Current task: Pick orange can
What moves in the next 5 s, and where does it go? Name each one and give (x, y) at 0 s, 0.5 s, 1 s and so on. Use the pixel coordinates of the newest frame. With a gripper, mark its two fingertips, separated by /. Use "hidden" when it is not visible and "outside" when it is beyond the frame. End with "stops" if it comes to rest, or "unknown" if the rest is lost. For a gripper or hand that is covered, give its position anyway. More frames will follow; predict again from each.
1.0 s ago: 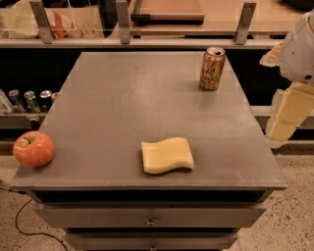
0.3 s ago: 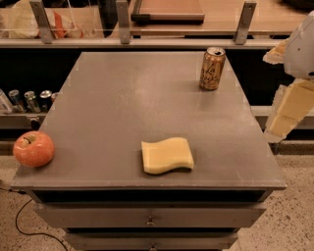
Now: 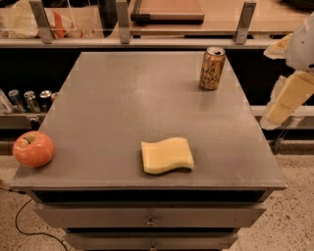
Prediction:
robot gripper: (266, 125)/(266, 53) (253, 110)/(259, 50) (245, 104)/(257, 50) (232, 102)/(254, 52) (212, 100)/(250, 58) (205, 92)/(235, 57) (198, 84)/(220, 57) (193, 82)/(214, 57) (189, 81)/(210, 57) (193, 77)/(204, 63) (195, 75)/(201, 65)

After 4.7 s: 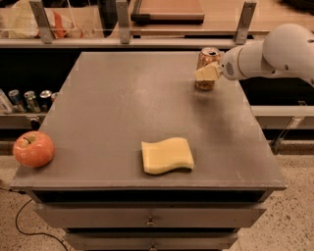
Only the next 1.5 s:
orange can: (208, 69) (206, 69) (208, 65) (212, 55)
robot gripper: (194, 76)/(202, 65) (195, 74)/(201, 65) (197, 70)/(202, 61) (201, 61)/(206, 52)

